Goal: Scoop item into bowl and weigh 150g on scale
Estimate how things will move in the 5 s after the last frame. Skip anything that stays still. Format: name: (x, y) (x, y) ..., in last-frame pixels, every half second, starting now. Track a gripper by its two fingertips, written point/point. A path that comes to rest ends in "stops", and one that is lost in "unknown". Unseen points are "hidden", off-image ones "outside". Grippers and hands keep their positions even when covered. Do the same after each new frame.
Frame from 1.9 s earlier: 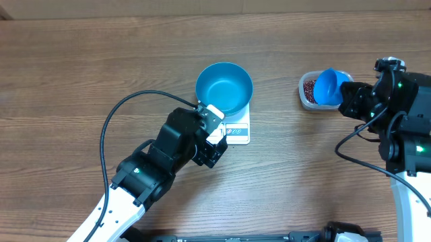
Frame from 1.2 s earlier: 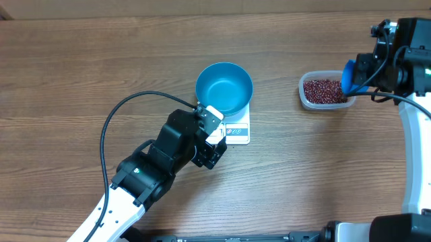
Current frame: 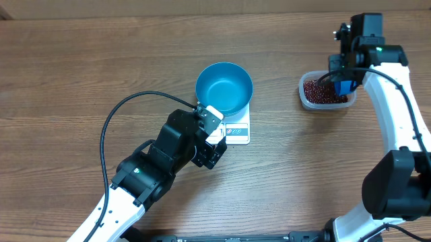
blue measuring scoop: (345, 84) (339, 89) (341, 89) (339, 89) (336, 90) (333, 90) (331, 90) (332, 89) (330, 89) stops
robot's right gripper: (342, 69)/(342, 69) (333, 76)/(333, 76) (333, 76)/(333, 76) (330, 76)/(330, 76) (325, 80)/(325, 80) (321, 83)/(321, 83) (320, 82)/(320, 82) (327, 82)/(327, 82) (323, 82)/(323, 82) (328, 82)/(328, 82) (331, 81)/(331, 81)

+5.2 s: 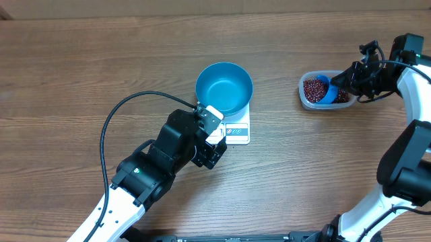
blue measuring scoop: (328, 89) (329, 89) (333, 89) (333, 85) (328, 77) (322, 66) (301, 56) (269, 47) (241, 52) (231, 65) (229, 78)
robot's right gripper: (333, 82)/(333, 82) (334, 82)/(334, 82) (351, 84)/(351, 84) (350, 81)/(350, 81) (347, 72)/(347, 72) (349, 62)/(349, 62) (323, 60)/(323, 60) (286, 38)/(286, 38) (256, 41)/(256, 41) (246, 56)/(246, 56) (239, 68)/(239, 68)

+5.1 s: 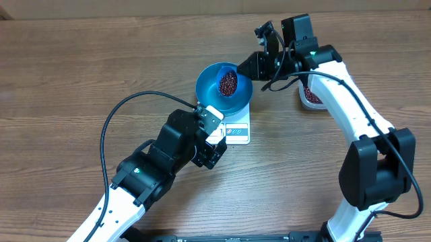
blue measuring scoop: (229, 81) (228, 83) (230, 84) (235, 78) (234, 79) (231, 79) (229, 77) (232, 74) (266, 71) (318, 74) (326, 84)
robot's right gripper: (240, 70)/(240, 70) (233, 75)/(233, 75) (233, 75)/(233, 75) (238, 70)/(238, 70) (233, 75)/(233, 74) (229, 77)/(229, 77) (231, 75)/(231, 75) (233, 78)/(233, 78) (263, 53)/(263, 53) (339, 50)/(339, 50) (324, 70)/(324, 70)

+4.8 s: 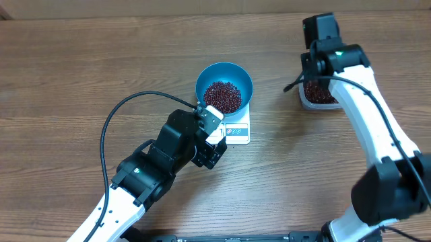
blue measuring scoop: (325, 82) (327, 87) (329, 89) (327, 91) (324, 90) (328, 89) (331, 88) (332, 86) (325, 79) (304, 73) (264, 69)
robot's right gripper: (326, 64)/(326, 64) (327, 75)/(327, 75) (325, 74)/(325, 74) (318, 81)/(318, 81) (313, 81)/(313, 81) (332, 83)/(332, 83) (337, 82)/(337, 82) (343, 79)/(343, 79) (337, 76)/(337, 76) (338, 60)/(338, 60) (274, 60)/(274, 60)

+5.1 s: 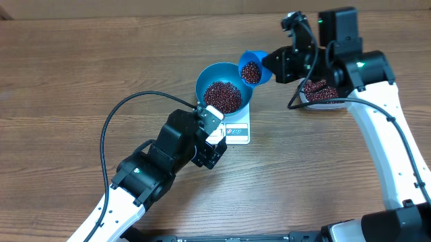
blue measuring scoop: (256, 68) (246, 67) (242, 65) (238, 63) (236, 63) (235, 63) (235, 63) (236, 63) (238, 65) (243, 62) (270, 56)
robot's right gripper: (265, 61)/(265, 61) (250, 65)/(250, 65) (242, 63)/(242, 63) (239, 62)/(239, 62) (236, 61)/(236, 61) (235, 61)/(235, 61) (233, 58)/(233, 58) (237, 63)/(237, 63) (239, 64)/(239, 64) (237, 64)/(237, 64) (264, 53)/(264, 53)

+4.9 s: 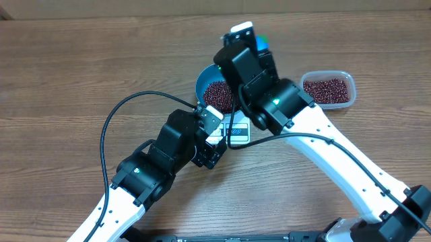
blue measuring scoop: (258, 54) (321, 66) (327, 83) (327, 88) (327, 90) (325, 91) (322, 91) (322, 91) (324, 90) (326, 90) (327, 90)
robot's right gripper: (254, 56)/(254, 56) (321, 59)/(321, 59) (324, 74)/(324, 74) (332, 79)/(332, 79) (325, 80)/(325, 80) (315, 82)/(315, 82) (314, 81)/(314, 81) (313, 82)/(313, 82) (319, 81)/(319, 81) (328, 86)/(328, 86) (336, 86)/(336, 86)

